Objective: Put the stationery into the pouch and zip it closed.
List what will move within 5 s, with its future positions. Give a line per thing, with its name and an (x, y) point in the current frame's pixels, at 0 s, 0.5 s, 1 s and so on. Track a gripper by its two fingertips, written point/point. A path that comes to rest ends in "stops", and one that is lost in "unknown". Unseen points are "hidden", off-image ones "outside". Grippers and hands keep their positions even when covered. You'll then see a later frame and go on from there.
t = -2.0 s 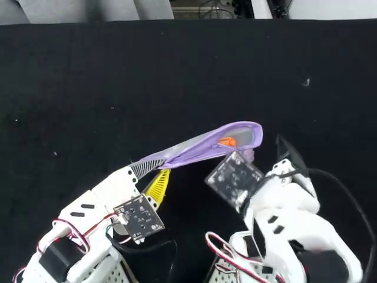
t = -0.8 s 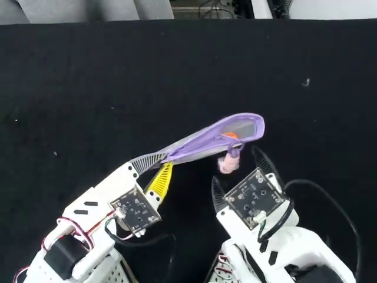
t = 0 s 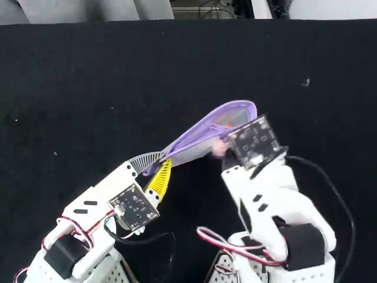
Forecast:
purple mesh zipper pouch: (204, 137) (199, 131) (194, 128) (189, 125) (186, 124) (186, 124) (188, 125) (193, 127) (196, 127) (199, 127) (201, 127)
teal and white glue stick: hidden (202, 140) (197, 138) (193, 136) (190, 134) (190, 134) (193, 136) (197, 137) (199, 137) stops
orange-capped marker: (214, 136) (207, 125) (205, 126) (202, 126) (200, 127) (200, 127) (200, 127) (207, 133) (208, 133) (211, 133) (211, 133)
left gripper: (166, 152)/(170, 157) (164, 145)/(168, 150) (160, 143)/(164, 147) (156, 140)/(161, 144) (153, 139)/(158, 141) (153, 139)/(158, 141) (155, 139)/(160, 142) (157, 139)/(162, 142) (159, 139)/(163, 143) stops
right gripper: (224, 150)/(243, 132) (214, 147)/(240, 129) (206, 139)/(235, 122) (199, 132)/(230, 116) (190, 125)/(221, 111) (188, 121)/(211, 112) (204, 118)/(220, 115) (221, 120)/(235, 114) (235, 99)/(248, 94) (256, 79)/(270, 77) (280, 69)/(294, 67)

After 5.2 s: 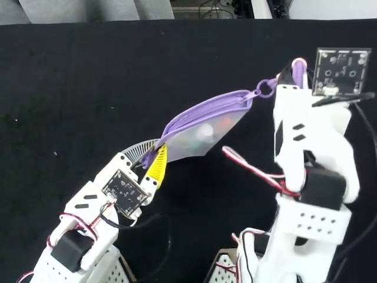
purple mesh zipper pouch: (201, 127) (234, 106) (246, 96) (228, 107) (209, 118) (196, 128) (192, 132) stops
teal and white glue stick: (201, 137) (230, 109) (239, 100) hidden hidden hidden hidden (192, 132) stops
orange-capped marker: (211, 133) (230, 124) (231, 124) (209, 120) (187, 115) (172, 115) (168, 117) stops
left gripper: (161, 139)/(166, 143) (159, 143)/(162, 146) (155, 141)/(158, 143) (135, 136)/(138, 138) (115, 132)/(119, 133) (108, 132)/(111, 133) (106, 133)/(109, 133) (100, 134)/(104, 135) (90, 138)/(94, 138) (83, 143)/(88, 143) (85, 151)/(89, 151)
right gripper: (289, 64)/(302, 63) (304, 59)/(317, 57) (289, 49)/(302, 47) (246, 77)/(258, 73) (204, 104)/(214, 99) (176, 124)/(191, 112) (172, 128)/(193, 109) (202, 109)/(226, 100) (229, 95)/(243, 92) (248, 89)/(254, 89) (255, 100)/(261, 100)

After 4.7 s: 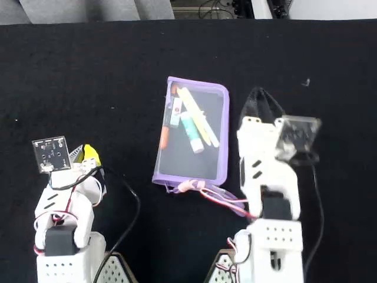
left gripper: (82, 144)/(87, 144) (87, 156)/(91, 155) (91, 168)/(96, 168) (98, 186)/(103, 186) stops
right gripper: (256, 88)/(261, 88) (255, 107)/(261, 107) (253, 130)/(259, 129) (243, 162)/(249, 160) (240, 182)/(246, 180) stops

